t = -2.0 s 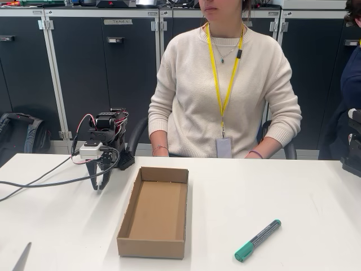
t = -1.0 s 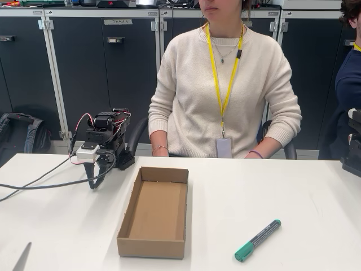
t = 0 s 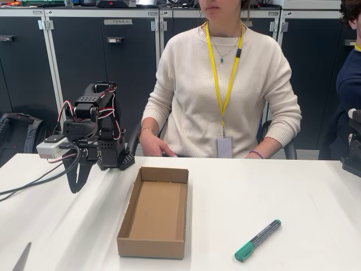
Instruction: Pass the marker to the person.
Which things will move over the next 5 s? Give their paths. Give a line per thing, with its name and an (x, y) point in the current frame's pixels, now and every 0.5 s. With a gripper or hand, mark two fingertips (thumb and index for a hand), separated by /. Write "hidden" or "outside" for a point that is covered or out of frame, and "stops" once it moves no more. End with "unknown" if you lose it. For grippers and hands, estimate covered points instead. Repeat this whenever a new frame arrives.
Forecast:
green-capped marker: (257, 241) (257, 241) (257, 241) (257, 241) (257, 241) (257, 241) (257, 241) (255, 239) (244, 231) (232, 222) (222, 215)
hand on the right: outside outside outside outside outside outside outside (232, 143)/(233, 150) (229, 162)/(233, 170) (225, 181)/(232, 191) (222, 196)/(231, 206)
gripper: (80, 194)/(80, 194) (106, 197)/(107, 197) (152, 210)/(152, 210) (169, 228)/(169, 228) (196, 223)/(196, 223) (218, 216)/(219, 216) (228, 230)/(228, 229) (239, 228)/(240, 227) (234, 232)/(234, 232) (224, 233)/(224, 233) (227, 226)/(237, 221)

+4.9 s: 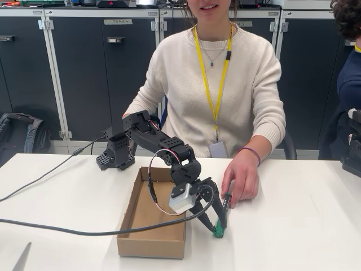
green-capped marker: (223, 216) (215, 213) (206, 211) (208, 212) (209, 213) (210, 213) stops
hand on the right: (223, 196)/(232, 207) (220, 195)/(228, 206) (217, 194)/(223, 205) (221, 178)/(227, 187) (225, 162)/(230, 169) (228, 157)/(234, 162) (238, 116)/(232, 127) (298, 144)/(274, 167) (319, 151)/(292, 174) (322, 149)/(298, 171) (306, 146)/(289, 173)
gripper: (226, 229)/(233, 225) (226, 222)/(239, 215) (212, 211)/(227, 209) (207, 202)/(221, 202) (197, 207)/(209, 210) (194, 220)/(205, 224) (193, 225)/(203, 230) (190, 227)/(200, 233) (189, 233)/(199, 237) (185, 234)/(195, 237) (177, 229)/(188, 235)

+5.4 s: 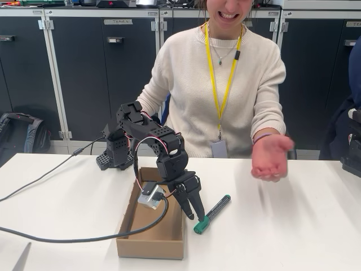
green-capped marker: (212, 215) (212, 215) (212, 215) (205, 205) (203, 201) stops
hand on the right: (293, 145)/(282, 176) (214, 188)/(232, 203) (215, 194)/(229, 204) (208, 187)/(217, 194) (217, 167)/(221, 173) (229, 143)/(229, 148) (225, 146)/(225, 151) (222, 150)/(224, 155) (223, 152)/(224, 157) (224, 152)/(225, 156) (268, 142)/(255, 156)
gripper: (177, 231)/(187, 236) (185, 239)/(195, 242) (174, 223)/(183, 230) (170, 222)/(179, 230) (168, 225)/(178, 234) (166, 221)/(176, 229) (175, 222)/(190, 226) (191, 187)/(209, 181) (203, 188)/(221, 181) (200, 195)/(218, 194) (196, 203)/(212, 204)

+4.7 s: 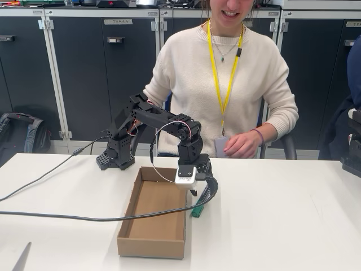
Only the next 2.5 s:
green-capped marker: (203, 199) (203, 199) (204, 202) (224, 172) (263, 132) (272, 141)
hand on the right: (225, 150)/(226, 155) (297, 137)/(275, 156) (303, 150)/(272, 169) (305, 146)/(273, 165) (307, 148)/(275, 167) (307, 151)/(276, 169)
gripper: (199, 196)/(217, 196) (196, 206)/(210, 207) (199, 208)/(205, 209) (222, 180)/(228, 176) (270, 132)/(272, 126) (277, 140)/(279, 135)

